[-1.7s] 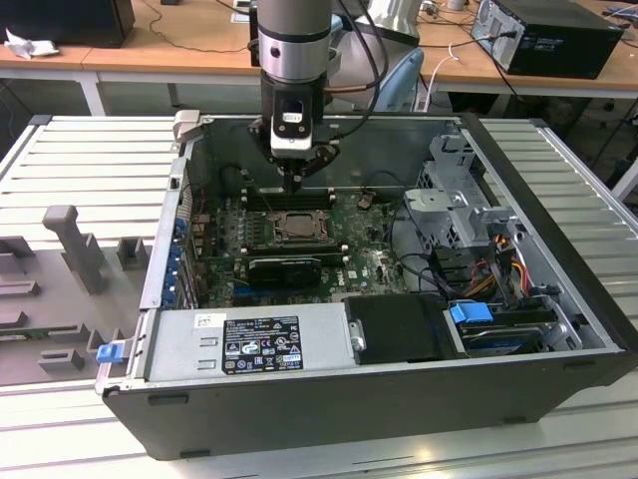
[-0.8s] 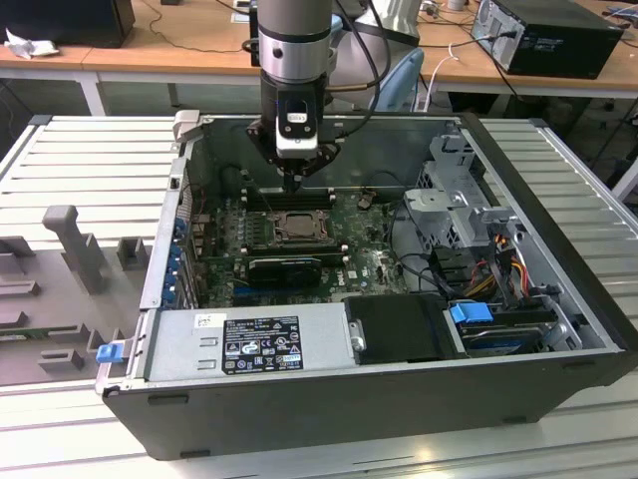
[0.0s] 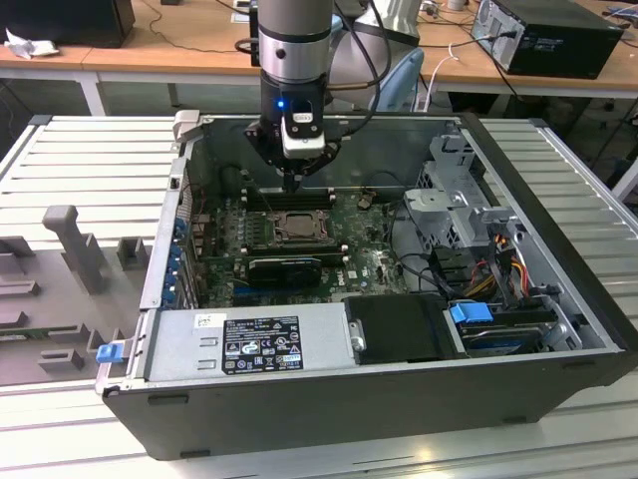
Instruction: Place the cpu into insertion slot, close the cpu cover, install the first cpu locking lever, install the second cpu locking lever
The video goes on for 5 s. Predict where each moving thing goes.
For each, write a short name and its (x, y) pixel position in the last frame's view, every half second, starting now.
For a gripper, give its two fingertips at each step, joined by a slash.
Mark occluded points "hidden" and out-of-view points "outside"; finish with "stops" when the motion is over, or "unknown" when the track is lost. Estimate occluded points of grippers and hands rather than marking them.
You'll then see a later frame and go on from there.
gripper: (291, 193)/(291, 193) (291, 193)/(290, 193) (290, 193)/(290, 193) (290, 193)/(289, 193) (289, 193)/(289, 193) (289, 193)/(288, 193) (288, 193)/(288, 193) (286, 193)/(285, 193) (273, 194)/(273, 194) (266, 194)/(265, 194) (257, 195)/(256, 195)

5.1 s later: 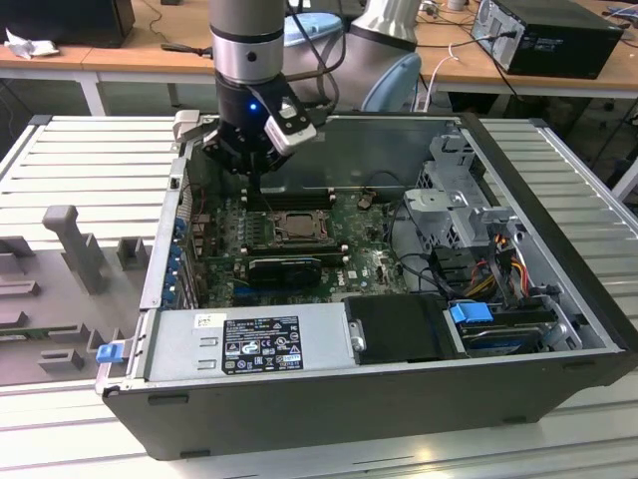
thin metal cpu locking lever: (263, 198) (263, 198) (265, 197) (269, 197) (273, 197) (278, 197) (282, 197) (285, 199) (288, 201) (292, 203) (294, 204)
gripper: (254, 195)/(253, 195) (246, 195)/(245, 195) (245, 193)/(245, 193) (247, 191)/(246, 191) (251, 191)/(251, 191) (269, 191)/(269, 191) (286, 192)/(286, 192) (289, 193)/(288, 193) (289, 192)/(289, 192) (293, 197)/(293, 197) (298, 198)/(298, 198)

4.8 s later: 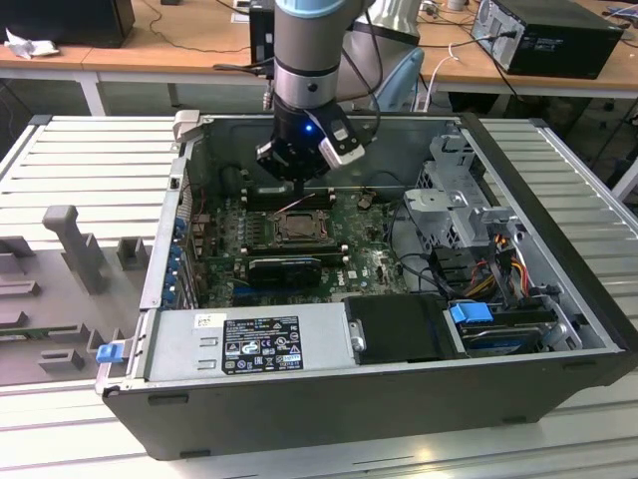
gripper: (297, 198)/(297, 198) (299, 199)/(298, 199) (300, 199)/(300, 199) (300, 200)/(300, 200) (301, 200)/(300, 201) (303, 203)/(303, 203) (307, 206)/(306, 206) stops

